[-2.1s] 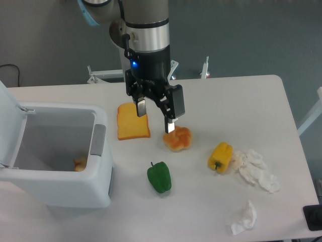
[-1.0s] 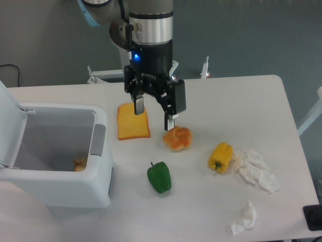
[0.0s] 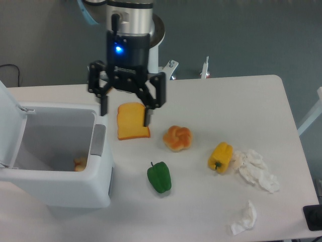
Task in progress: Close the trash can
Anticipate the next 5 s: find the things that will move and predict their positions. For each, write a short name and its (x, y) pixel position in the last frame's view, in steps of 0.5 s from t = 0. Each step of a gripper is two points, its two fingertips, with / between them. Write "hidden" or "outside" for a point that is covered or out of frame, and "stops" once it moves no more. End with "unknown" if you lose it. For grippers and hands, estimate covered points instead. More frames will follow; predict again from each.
white trash can lid: (5, 121) (5, 121) (5, 121) (5, 121) (5, 121) (5, 121) (5, 120) (9, 120) (18, 124) (29, 132) (35, 134)
gripper: (147, 124)/(108, 116) (96, 106)/(49, 91) (19, 75)/outside outside outside outside outside outside (5, 112)/outside (31, 121)/outside (50, 127)/(11, 107)

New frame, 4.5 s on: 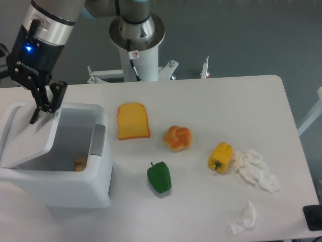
white trash can lid: (29, 132) (35, 134) (41, 135) (44, 136) (46, 138) stops
gripper: (31, 121)/outside (50, 127)/(11, 107) (65, 132)/(27, 112) (69, 136)/(32, 116) (76, 138)/(42, 119) (80, 138)/(45, 119) (81, 138)/(46, 119) (81, 138)/(46, 120) (81, 138)/(46, 120) stops

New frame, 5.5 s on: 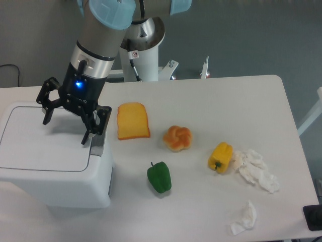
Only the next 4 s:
gripper: (83, 141)/(48, 123) (83, 142)/(48, 124) (83, 141)/(48, 123) (83, 141)/(48, 123) (84, 141)/(49, 123) (89, 141)/(53, 123) (139, 137)/(100, 124) (199, 135)/(160, 124) (256, 121)/(220, 110)

